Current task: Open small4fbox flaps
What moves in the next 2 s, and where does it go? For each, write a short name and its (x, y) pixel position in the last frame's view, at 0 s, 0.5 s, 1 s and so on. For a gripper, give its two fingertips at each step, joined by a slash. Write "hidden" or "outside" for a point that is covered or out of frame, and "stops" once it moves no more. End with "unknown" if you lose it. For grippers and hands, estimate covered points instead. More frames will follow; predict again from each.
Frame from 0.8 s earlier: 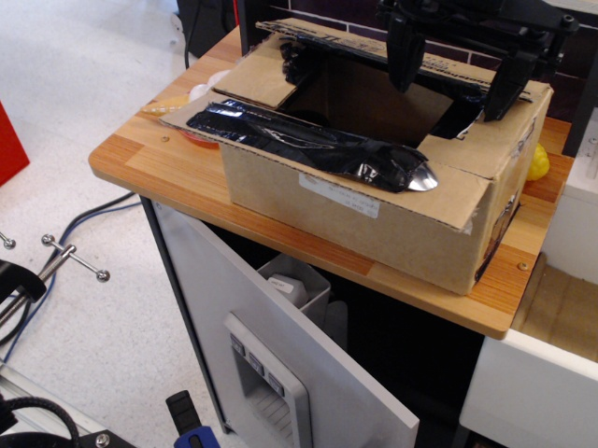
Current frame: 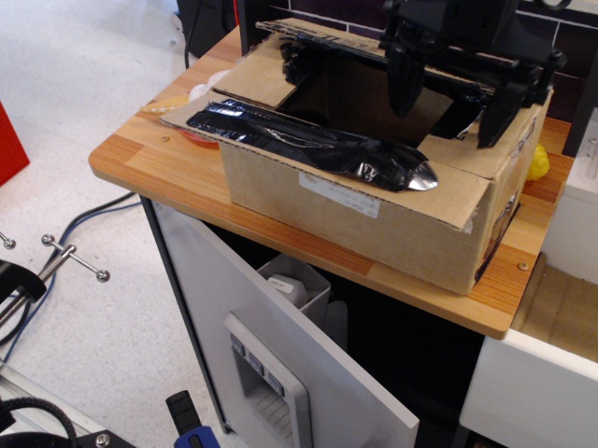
cardboard box flap with black tape: (406, 58) (411, 46) (421, 31) (430, 24) (436, 23)
black robot gripper: (400, 117)/(480, 147) (407, 90)/(484, 122) (414, 47)/(488, 83) (423, 9)/(494, 46) outside

